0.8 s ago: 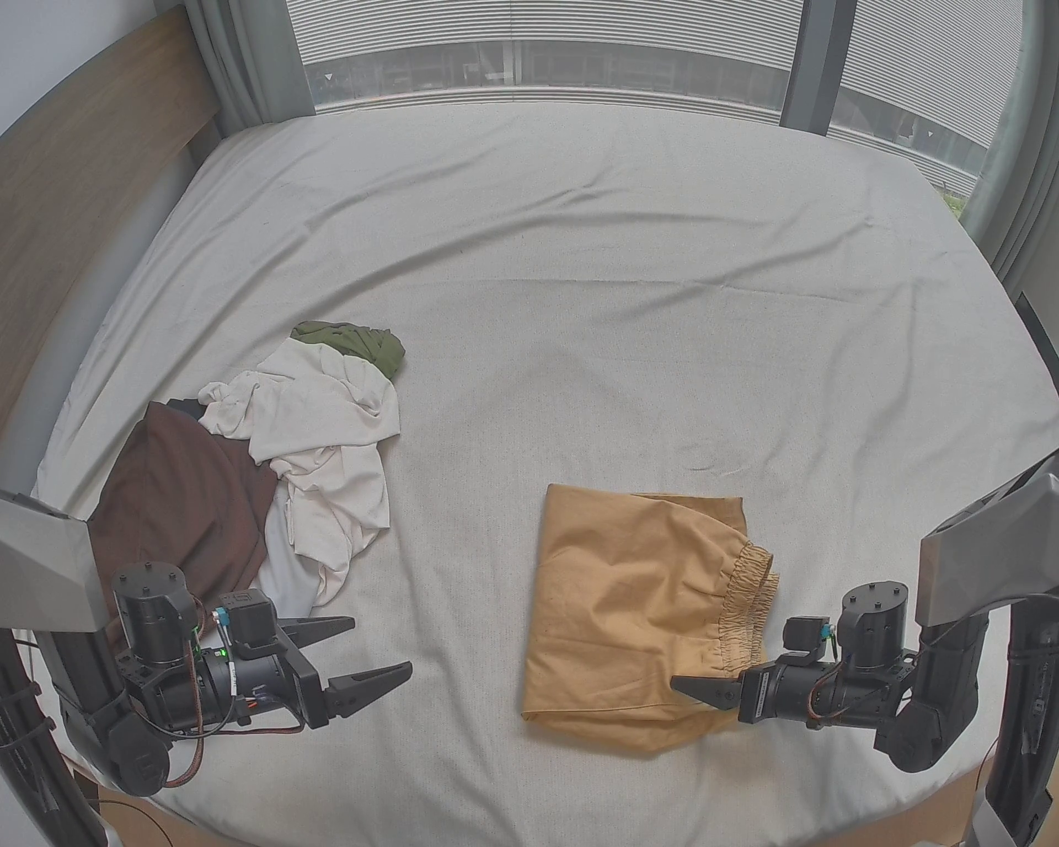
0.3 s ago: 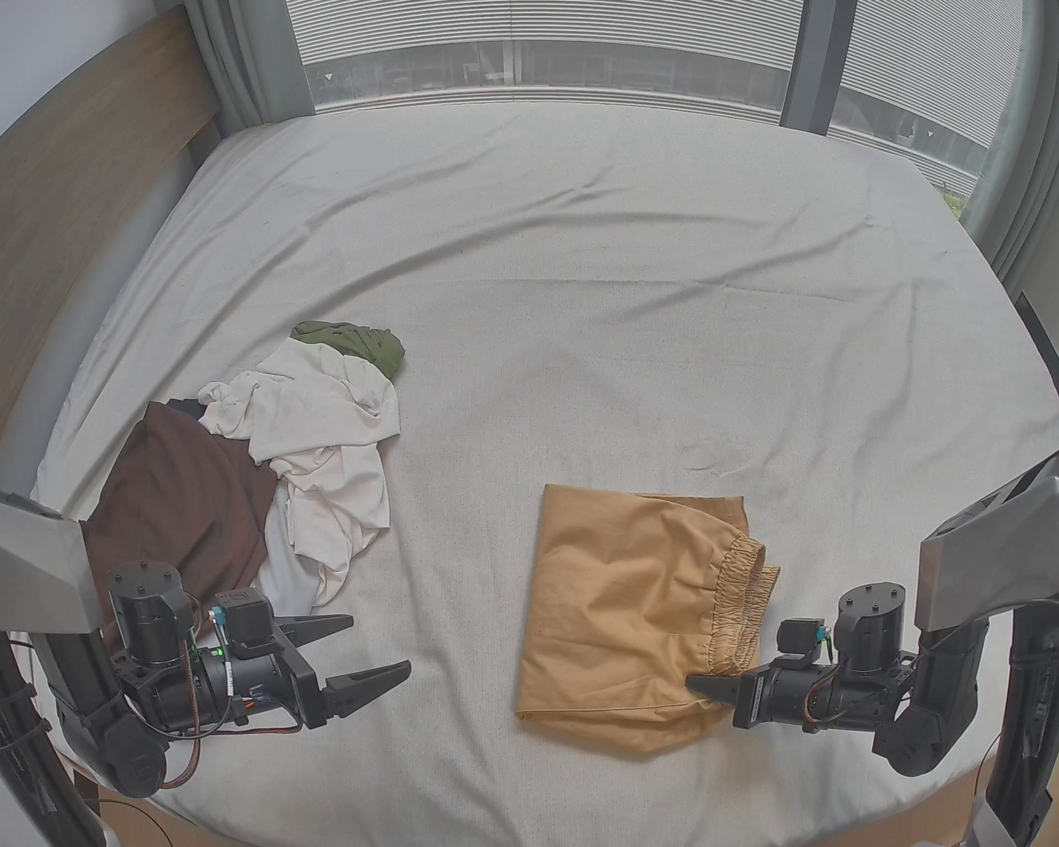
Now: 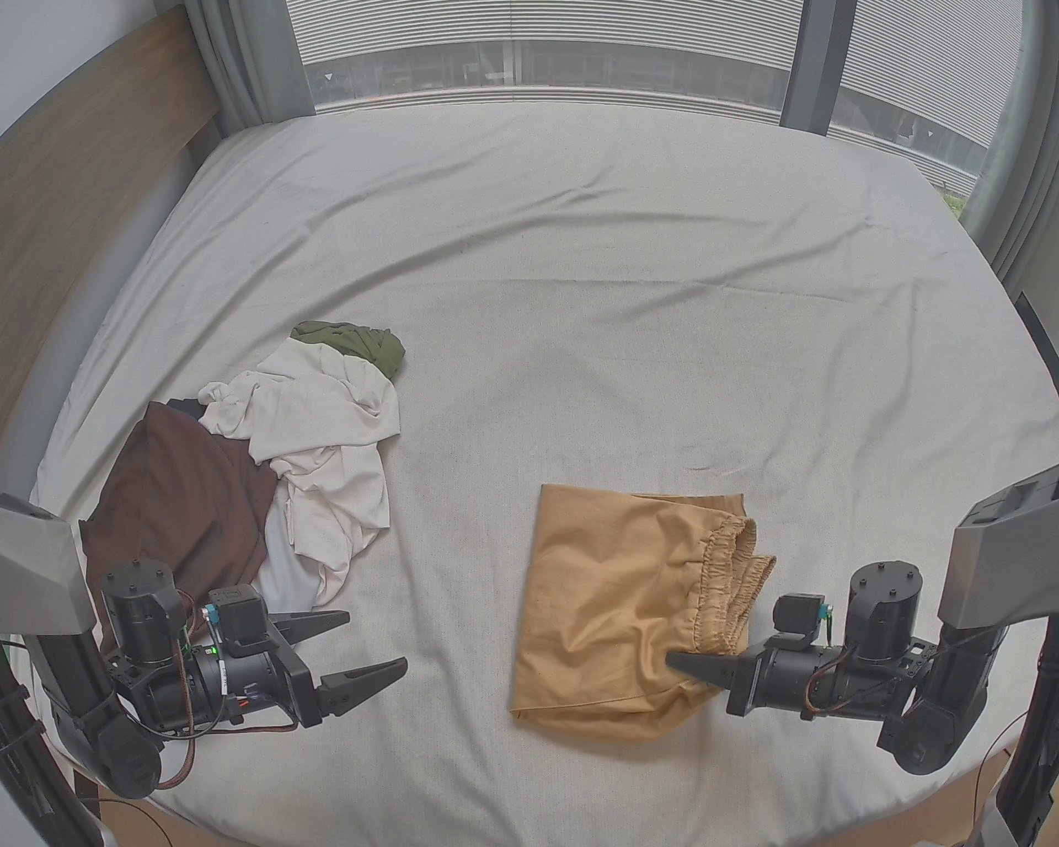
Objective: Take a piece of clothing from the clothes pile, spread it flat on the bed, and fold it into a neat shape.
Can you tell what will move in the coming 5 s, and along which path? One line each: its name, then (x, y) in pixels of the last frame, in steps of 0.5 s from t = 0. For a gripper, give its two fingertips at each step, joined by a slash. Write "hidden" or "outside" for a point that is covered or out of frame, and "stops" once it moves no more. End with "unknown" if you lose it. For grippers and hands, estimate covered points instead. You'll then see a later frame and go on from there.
tan folded shorts: (630, 607) (586, 562) (574, 521) (573, 421) (572, 321) (561, 298) (559, 303) (567, 362) (572, 409) stops
robot's left gripper: (347, 615)/(401, 664) (346, 612)/(401, 661) (345, 613)/(399, 661) (343, 616)/(398, 664) (344, 617)/(398, 665) (345, 622)/(399, 670) (344, 626)/(397, 674) (344, 630)/(397, 678) (345, 628)/(398, 677) (346, 624)/(399, 673) (349, 619)/(390, 685)
robot's right gripper: (666, 644)/(675, 641) (614, 546)/(622, 542) (593, 480)/(601, 479) (595, 347)/(603, 352) (592, 269)/(601, 275) (575, 247)/(584, 253) (571, 281)/(580, 285) (599, 422)/(607, 424) (604, 460)/(624, 463) (606, 457)/(655, 464) (675, 519)/(725, 509)

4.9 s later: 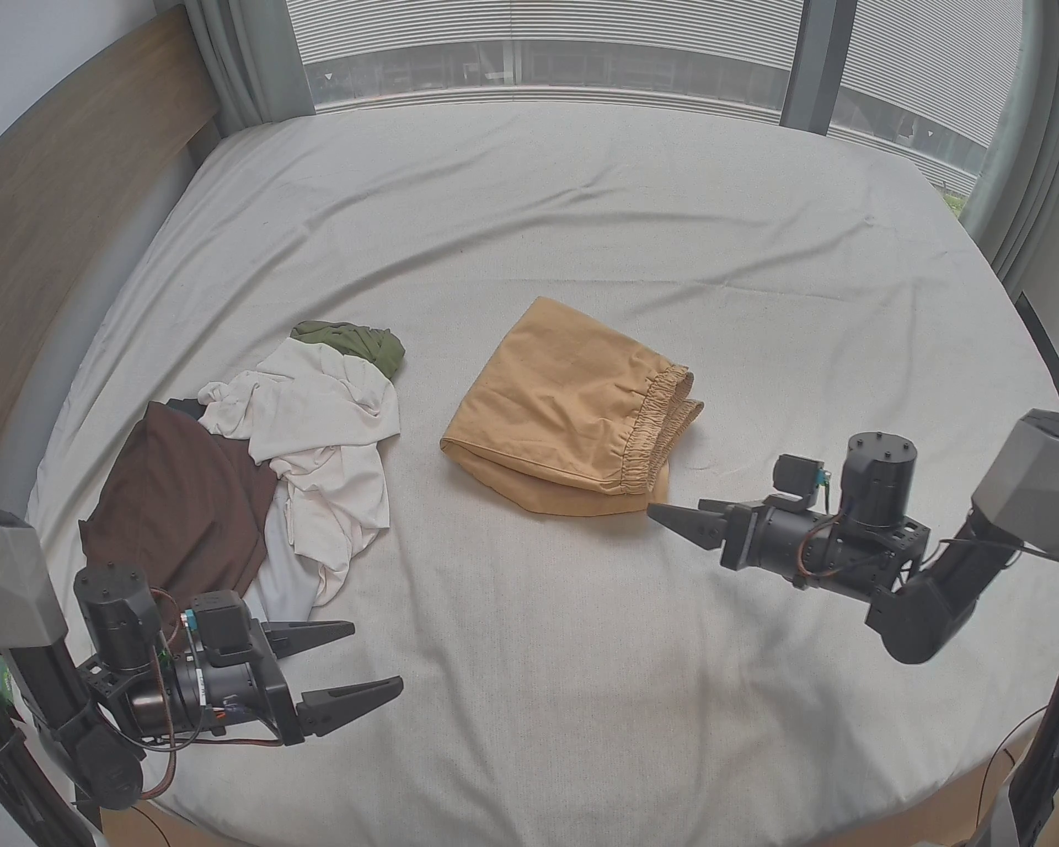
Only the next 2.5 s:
robot's left gripper: (352, 626)/(396, 685) (316, 627)/(342, 731) (228, 711)/(254, 824) (161, 766)/outside (84, 711)/(155, 795) (48, 708)/(123, 753)
robot's right gripper: (660, 508)/(710, 502) (768, 527)/(809, 501) (928, 570)/(945, 526) (1009, 693)/(1032, 628) (1012, 689)/outside (1001, 704)/(1054, 668)

